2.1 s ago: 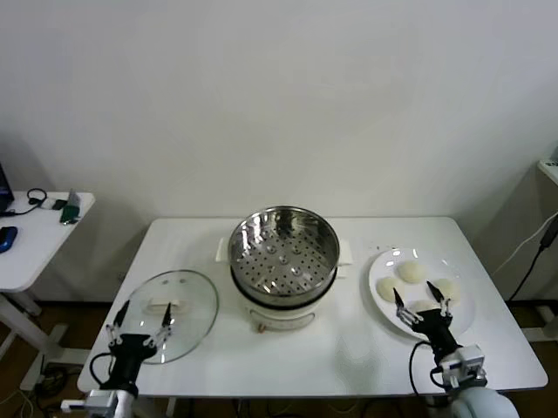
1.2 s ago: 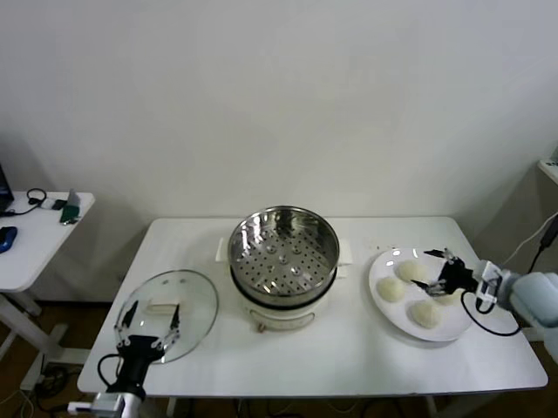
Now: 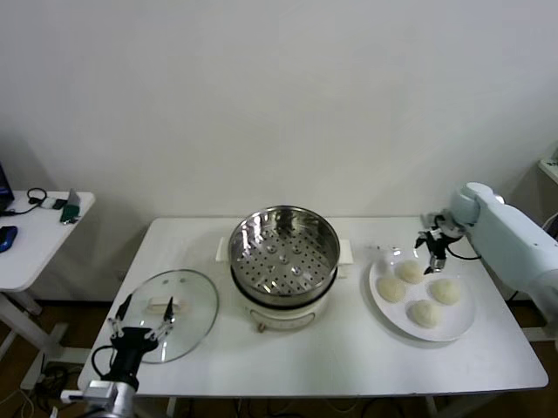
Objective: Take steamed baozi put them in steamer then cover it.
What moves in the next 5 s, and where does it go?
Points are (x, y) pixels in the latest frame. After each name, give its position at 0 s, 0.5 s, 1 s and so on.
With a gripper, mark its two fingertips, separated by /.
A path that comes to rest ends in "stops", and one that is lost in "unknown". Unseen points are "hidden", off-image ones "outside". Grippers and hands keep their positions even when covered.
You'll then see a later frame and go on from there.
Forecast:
white baozi: (412, 272) (412, 272) (412, 272) (411, 270) (390, 252) (353, 222) (315, 192) (290, 215) (284, 235) stops
robot's right gripper: (416, 252)/(424, 278) (411, 260)/(421, 286) (410, 262)/(420, 286) (410, 263)/(418, 284) (405, 242)/(416, 262) (361, 188)/(381, 204) (298, 190)/(324, 198) (276, 221)/(301, 223) (273, 238)/(299, 239) (273, 236)/(303, 238) (288, 211)/(319, 221)

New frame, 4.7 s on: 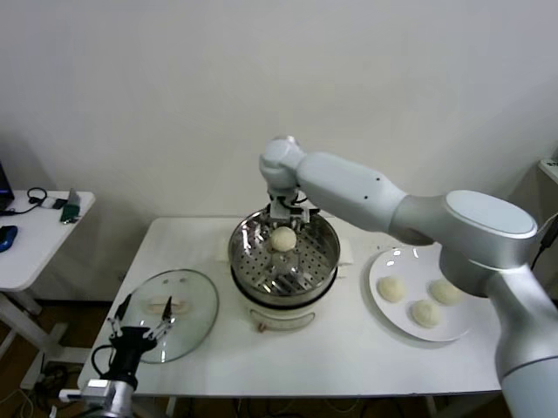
white baozi: (391, 289) (391, 289) (391, 289) (391, 289) (391, 288) (392, 287) (392, 285) (389, 255) (357, 216) (321, 216) (295, 236)
robot's left gripper: (129, 298)/(168, 300) (129, 298)/(168, 301) (129, 301)/(168, 303) (128, 303)/(167, 305) (128, 304)/(167, 306) (127, 305)/(166, 307) (126, 305)/(165, 307) (128, 303)/(167, 306) (138, 301)/(177, 305) (141, 302)/(180, 306) (142, 299)/(181, 304)
robot's right gripper: (273, 225)/(305, 229) (314, 203)/(342, 222) (379, 232)/(395, 262) (398, 262)/(409, 291) (394, 274)/(403, 302) (389, 278)/(396, 304) (391, 280)/(396, 301) (390, 247)/(394, 268) (355, 200)/(358, 222) (295, 209)/(298, 231) (267, 239)/(272, 261)

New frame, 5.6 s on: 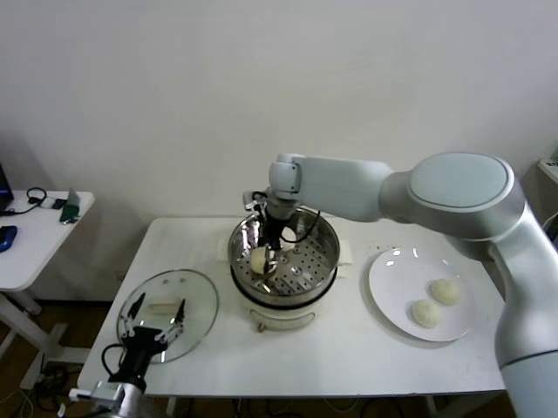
white baozi: (425, 313) (425, 313) (425, 313) (425, 313) (425, 313) (425, 313) (425, 313) (426, 313) (424, 300) (390, 248) (342, 230)
robot's right gripper: (262, 252)/(268, 275) (265, 246)/(273, 273) (308, 224)/(320, 252) (382, 248)/(397, 278) (420, 286)/(435, 317) (424, 293)/(438, 324) (420, 301)/(435, 330) (421, 304)/(434, 329) (415, 290)/(431, 314) (382, 236)/(409, 251) (326, 228)/(356, 231)

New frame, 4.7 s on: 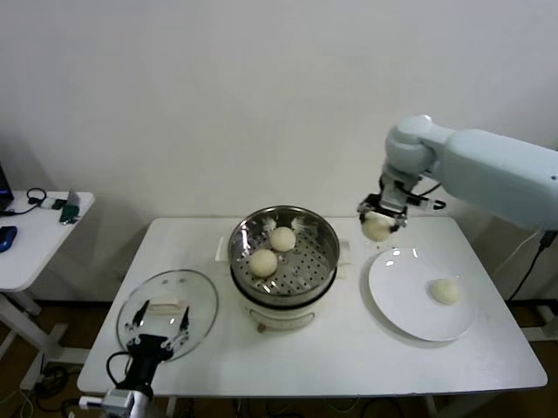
white baozi: (377, 227) (319, 233) (293, 265) (293, 268) (294, 272) stops
robot's right gripper: (359, 225)/(389, 235) (303, 237)/(333, 237) (281, 270)/(310, 267) (280, 280)/(310, 276) (275, 273)/(309, 268) (311, 235)/(346, 239) (388, 227)/(414, 252) (437, 260)/(455, 289) (452, 272)/(466, 301) (443, 278)/(456, 306) (441, 281)/(453, 307)

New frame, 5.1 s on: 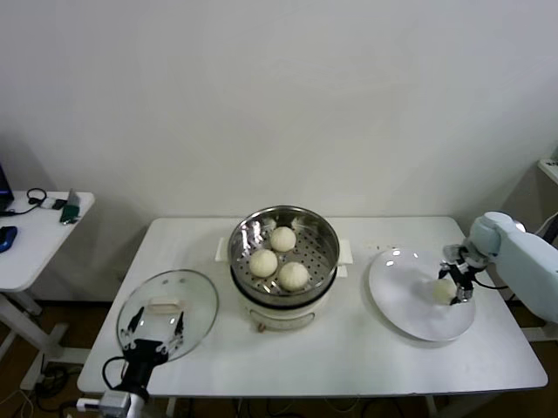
white baozi: (445, 292) (444, 282) (419, 240) (363, 212) (327, 228) (306, 242) (308, 249) stops
robot's left gripper: (143, 310)/(181, 315) (142, 309)/(180, 313) (145, 307)/(184, 312) (154, 306)/(192, 312) (152, 302)/(191, 308) (152, 300)/(190, 306) (153, 299)/(192, 305) (155, 295)/(194, 301) (156, 290)/(195, 297) (159, 278)/(199, 286) (150, 267)/(191, 278)
robot's right gripper: (441, 282)/(453, 307) (443, 279)/(453, 302) (417, 231)/(421, 254) (354, 201)/(357, 224) (311, 219)/(315, 241) (310, 236)/(316, 257) (308, 235)/(315, 261) (314, 218)/(322, 245) (321, 183)/(321, 214) (358, 166)/(340, 193) (389, 184)/(362, 205)

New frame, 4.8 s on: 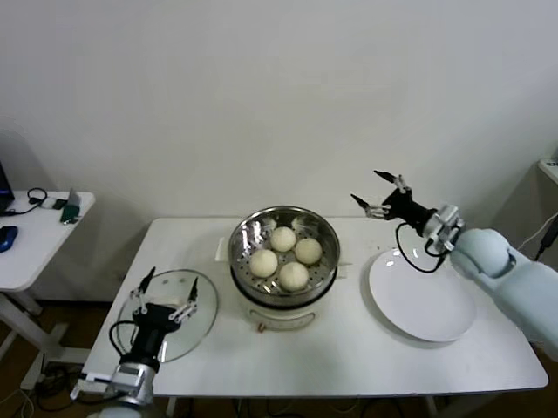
round glass lid: (167, 316) (167, 316) (167, 316) (167, 316) (167, 316) (167, 316) (166, 316) (160, 312) (141, 293) (169, 273) (197, 252)
robot's left gripper: (155, 272)/(195, 281) (150, 266)/(186, 283) (156, 283)/(169, 307) (164, 292)/(168, 315) (160, 283)/(162, 305) (164, 277)/(167, 297) (167, 285)/(168, 293) (165, 285)/(166, 287) (138, 266)/(139, 268) (127, 236)/(129, 238) (176, 219)/(177, 221)
robot's right gripper: (375, 172)/(352, 196) (412, 200)/(381, 215) (456, 236)/(420, 244) (476, 256)/(439, 260) (486, 268)/(447, 271) (492, 276)/(452, 279) (492, 279)/(452, 282) (498, 280)/(458, 283) (500, 276)/(460, 280) (480, 269)/(443, 274) (449, 267)/(414, 273)

